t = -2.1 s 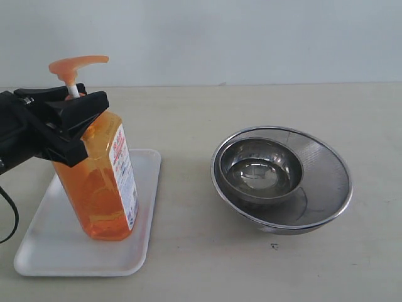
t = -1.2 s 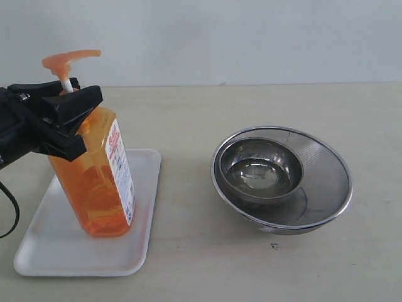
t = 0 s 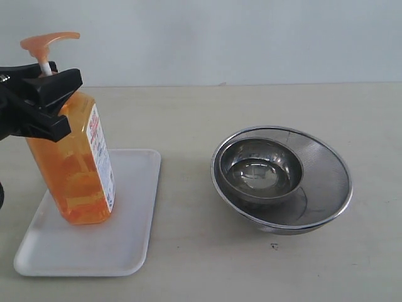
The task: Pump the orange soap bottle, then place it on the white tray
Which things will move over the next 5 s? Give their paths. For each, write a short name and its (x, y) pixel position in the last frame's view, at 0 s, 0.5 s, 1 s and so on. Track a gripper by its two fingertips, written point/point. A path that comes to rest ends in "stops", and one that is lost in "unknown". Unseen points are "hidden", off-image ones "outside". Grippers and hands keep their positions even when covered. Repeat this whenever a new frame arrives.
orange soap pump bottle: (70, 145) (79, 153) stops
robot's left gripper: (53, 63)/(75, 70) (63, 72)/(83, 79) (63, 73)/(83, 79) (42, 65)/(86, 74) (47, 72)/(90, 81) (32, 67)/(77, 76) (25, 96)/(68, 106) (76, 181)/(94, 196) (92, 231)/(94, 234) (93, 234)/(95, 237) (29, 189)/(32, 193)

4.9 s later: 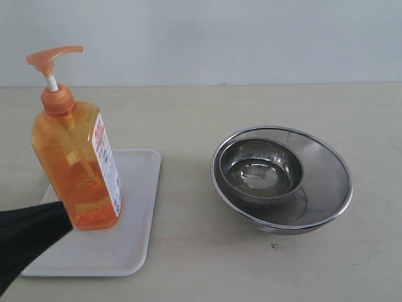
robot's left gripper: (67, 211)/(69, 214) outside outside outside outside stops

